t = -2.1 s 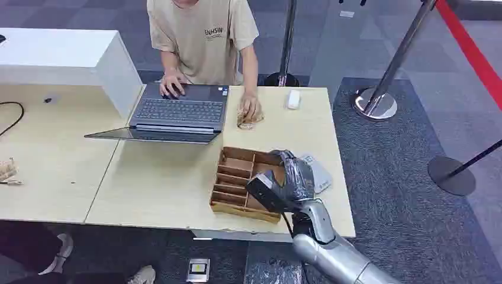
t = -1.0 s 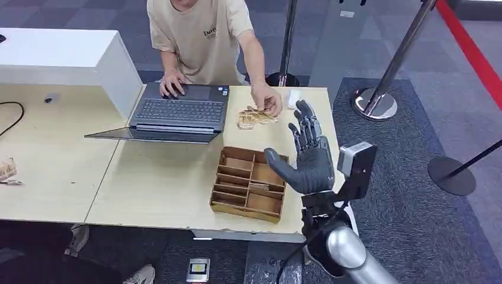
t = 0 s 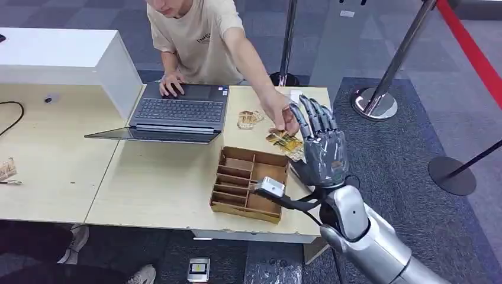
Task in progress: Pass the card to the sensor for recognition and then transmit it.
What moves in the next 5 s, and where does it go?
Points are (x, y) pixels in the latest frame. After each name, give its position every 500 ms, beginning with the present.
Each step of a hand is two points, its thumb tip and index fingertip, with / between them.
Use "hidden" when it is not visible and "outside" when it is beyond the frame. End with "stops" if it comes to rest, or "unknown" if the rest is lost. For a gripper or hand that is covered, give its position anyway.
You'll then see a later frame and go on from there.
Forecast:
yellow printed card: (285, 142) (285, 145) (277, 161) (270, 173) stops
yellow printed card: (249, 118) (248, 118) (246, 118) (244, 117) (247, 115) (280, 126) (314, 139) (316, 143) (328, 151) (335, 170) (340, 185)
robot hand: (290, 159)/(292, 106) (292, 151)/(289, 135) (294, 149)/(290, 142) (301, 150)/(302, 134) (310, 149)/(324, 111) (311, 146)/(318, 118) (310, 143)/(309, 130) (311, 145)/(310, 134) (323, 150)/(320, 141) (332, 171)/(332, 162) (338, 188)/(339, 179)
human hand on the right: (280, 129)/(290, 133) (274, 128)/(281, 134) (256, 123)/(260, 134) (250, 112)/(254, 121) (256, 103)/(256, 111) (282, 116)/(282, 124) (299, 130)/(299, 137) (265, 121)/(260, 128) (248, 97)/(250, 102) (244, 105)/(247, 111) (243, 109)/(246, 117)

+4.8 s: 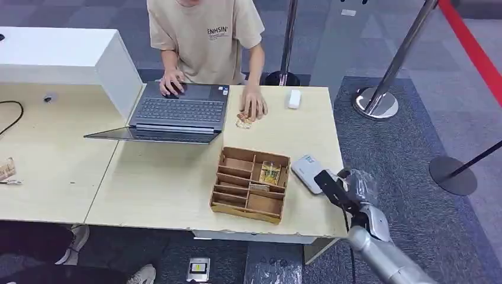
yellow printed card: (340, 182) (340, 191) (340, 191) (342, 158) (343, 126) (335, 102) (318, 100) (301, 110) (281, 113) (262, 115) (250, 117)
robot hand: (338, 184)/(339, 175) (338, 195)/(338, 186) (338, 195)/(338, 186) (341, 162)/(337, 151) (341, 130)/(335, 117) (330, 106)/(324, 92) (313, 103)/(308, 90) (303, 116)/(299, 101) (323, 126)/(314, 110) (343, 137)/(328, 119) (357, 150)/(335, 128)
human hand on the right: (242, 109)/(246, 117) (243, 109)/(246, 116) (243, 110)/(246, 117) (243, 109)/(246, 116) (245, 107)/(249, 116) (254, 106)/(258, 114) (263, 111)/(269, 116) (267, 107)/(280, 115) (255, 107)/(268, 116) (244, 107)/(255, 118) (242, 111)/(248, 120)

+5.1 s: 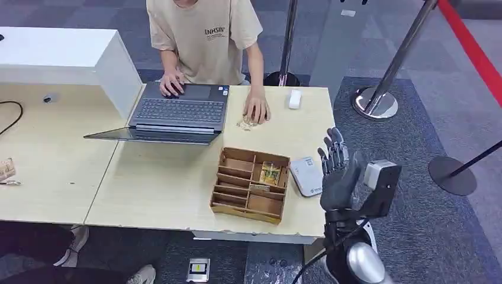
robot hand: (358, 153)/(335, 129) (377, 157)/(346, 125) (387, 160)/(351, 122) (390, 162)/(353, 119) (380, 163)/(344, 120) (330, 166)/(338, 126) (305, 169)/(329, 129) (296, 172)/(320, 131) (288, 174)/(313, 132) stops

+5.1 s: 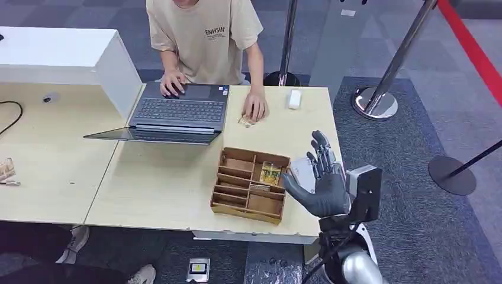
robot hand: (285, 177)/(315, 133) (275, 181)/(306, 137) (273, 185)/(310, 135) (267, 196)/(290, 149) (254, 193)/(268, 146) (250, 195)/(265, 149) (256, 191)/(270, 151) (260, 187)/(268, 160) (267, 186)/(266, 173) (268, 184)/(269, 168) (266, 182)/(276, 152)

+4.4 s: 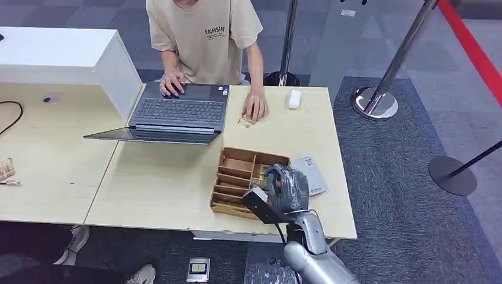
tan printed card: (261, 185) hidden hidden (261, 185) (261, 185) (262, 185) (264, 185) (264, 182) (249, 132) (254, 99) (261, 104)
robot hand: (269, 184)/(267, 171) (266, 183)/(275, 155) (263, 181)/(282, 139) (258, 189)/(272, 147) (258, 190)/(266, 158) (261, 192)/(265, 169) (265, 190)/(266, 180) (266, 187)/(267, 177) (255, 135)/(259, 121) (256, 103)/(256, 91) (264, 109)/(259, 94)
human hand on the right: (243, 111)/(248, 118) (243, 111)/(248, 118) (243, 111)/(248, 118) (243, 111)/(248, 118) (243, 111)/(248, 118) (243, 111)/(248, 118) (243, 111)/(248, 118) (243, 111)/(248, 118) (243, 111)/(248, 118) (247, 110)/(252, 118) (255, 105)/(262, 116)

